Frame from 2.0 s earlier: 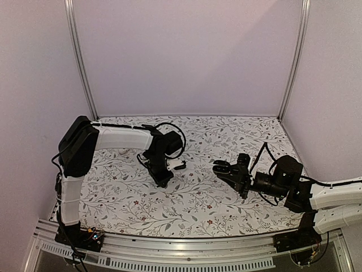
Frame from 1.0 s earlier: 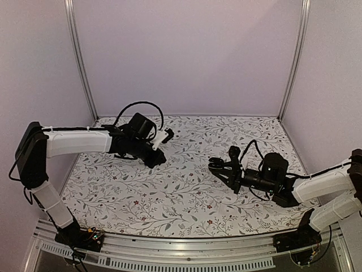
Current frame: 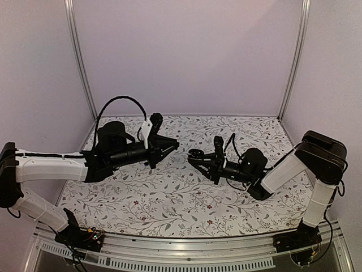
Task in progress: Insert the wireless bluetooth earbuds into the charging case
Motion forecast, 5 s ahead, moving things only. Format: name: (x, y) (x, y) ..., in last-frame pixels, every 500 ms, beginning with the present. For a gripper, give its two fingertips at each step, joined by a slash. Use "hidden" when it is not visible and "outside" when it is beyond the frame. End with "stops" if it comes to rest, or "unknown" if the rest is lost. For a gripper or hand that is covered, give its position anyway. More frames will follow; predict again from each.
black charging case: (196, 155) (191, 154) (189, 155) stops
robot's left gripper: (177, 142)/(178, 144) (184, 147)/(185, 149) (189, 150)/(190, 152) (191, 151)/(192, 152) (192, 151)/(193, 153) (192, 151)/(193, 153) (192, 151)/(193, 153) (191, 150)/(193, 153) (186, 145)/(191, 153) (181, 141)/(188, 150) (185, 143)/(192, 153)
robot's right gripper: (193, 162)/(195, 158) (188, 161)/(189, 157) (185, 163)/(186, 159) stops

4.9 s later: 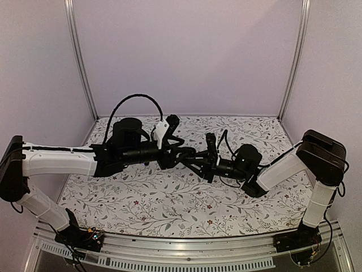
black charging case: (188, 154) (188, 154) (189, 155) (202, 152) (206, 154) (207, 155) (208, 155) (208, 155) (208, 155) (209, 154) (211, 155)
black earbud: (147, 163) (147, 163) (147, 163) (147, 163) hidden hidden hidden hidden hidden (171, 179) (172, 181)
robot's left gripper: (184, 143)/(191, 152) (187, 144)/(194, 154) (179, 140)/(186, 151) (143, 144)/(153, 148) (143, 168)/(151, 168) (144, 168)/(151, 168) (146, 163)/(151, 163) (147, 161)/(151, 162) (150, 160)/(153, 161) (163, 170)/(165, 172) (163, 176)/(169, 183)
robot's right gripper: (184, 161)/(185, 157) (184, 162)/(186, 158) (185, 163)/(187, 159) (199, 159)/(201, 155) (203, 163)/(204, 159) (204, 163)/(205, 159) (205, 163)/(206, 159) (205, 163)/(207, 159) stops

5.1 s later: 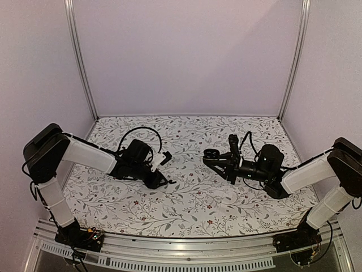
black charging case: (212, 155) (212, 154) (213, 154) (217, 151) stops
robot's left gripper: (161, 177)/(167, 183) (164, 178)/(169, 183) (167, 170)/(171, 174) (168, 168)/(174, 171) (170, 178)/(176, 180) (177, 177)/(182, 178) (176, 176)/(181, 178) stops
robot's right gripper: (208, 163)/(210, 159) (209, 162)/(210, 158) (209, 162)/(211, 158) (214, 158)/(216, 155) stops

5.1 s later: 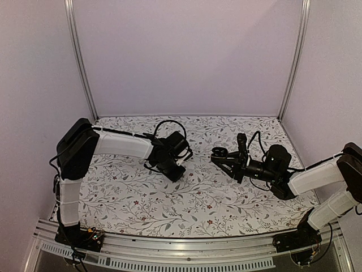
black charging case: (219, 153) (220, 153) (216, 154) (213, 153) (210, 152) (209, 152) (208, 152) (208, 152) (208, 151) stops
black earbud: hidden hidden (186, 135) (196, 140) (205, 145) (206, 148) (206, 149) (206, 149) (206, 149) (206, 148) hidden
robot's left gripper: (176, 176)/(179, 178) (173, 159)/(175, 161) (182, 133)/(185, 136) (195, 139)/(197, 142) (201, 142)/(204, 145) (204, 145)/(206, 148) (203, 145)/(205, 148) (204, 145)/(206, 148) (204, 145)/(206, 148) stops
robot's right gripper: (216, 161)/(218, 157) (216, 161)/(218, 157) (213, 161)/(214, 158) (210, 159)/(211, 156) (207, 160)/(208, 157) (206, 160)/(206, 157) (206, 160)/(206, 157) (206, 159)/(206, 156) (206, 158)/(206, 156) (205, 158)/(205, 155) (204, 155)/(205, 152)

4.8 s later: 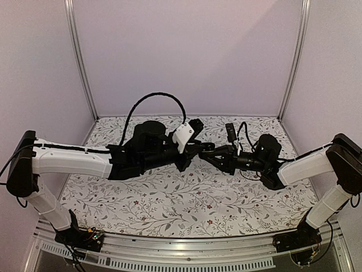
black charging case: (207, 149) (207, 148) (207, 147) (208, 149) (208, 157) (207, 161) (205, 165) (214, 148) (226, 139) (224, 139) (216, 145)
robot's left gripper: (201, 145)/(204, 148) (201, 145)/(204, 149) (199, 143)/(204, 150) (185, 135)/(193, 149) (192, 150)/(196, 169) (201, 159)/(203, 176) (203, 161)/(205, 179) (175, 135)/(188, 157) (155, 129)/(174, 138) (145, 132)/(163, 136) (143, 132)/(161, 137)
robot's right gripper: (204, 155)/(205, 153) (204, 155)/(205, 152) (204, 154)/(205, 151) (206, 158)/(206, 153) (207, 167)/(206, 162) (205, 169)/(204, 164) (204, 171)/(202, 167) (211, 151)/(212, 148) (227, 141)/(228, 141) (222, 141)/(224, 141) (211, 147)/(213, 147)

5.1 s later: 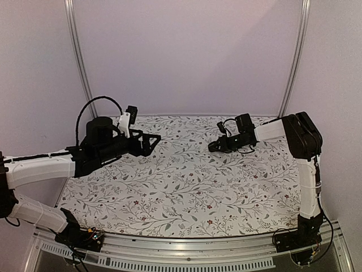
white charging case: hidden (123, 150) (123, 150) hidden hidden hidden hidden hidden (183, 154) (187, 157) (186, 159)
robot's left gripper: (142, 133)/(160, 137) (134, 131)/(151, 133) (113, 140)/(129, 135) (113, 148)/(131, 147) (114, 149)/(128, 151) (118, 150)/(127, 151) (123, 150)/(130, 152) (145, 142)/(152, 146) (179, 149)/(184, 159) (185, 153)/(190, 164) (186, 154)/(191, 166)
robot's right gripper: (212, 148)/(214, 149) (215, 143)/(226, 144) (238, 122)/(254, 119) (235, 129)/(249, 126) (233, 126)/(243, 123) (232, 126)/(240, 123) (231, 127)/(238, 126) (230, 129)/(234, 129) (209, 149)/(211, 150) (196, 159)/(198, 159) (191, 159)/(192, 160)

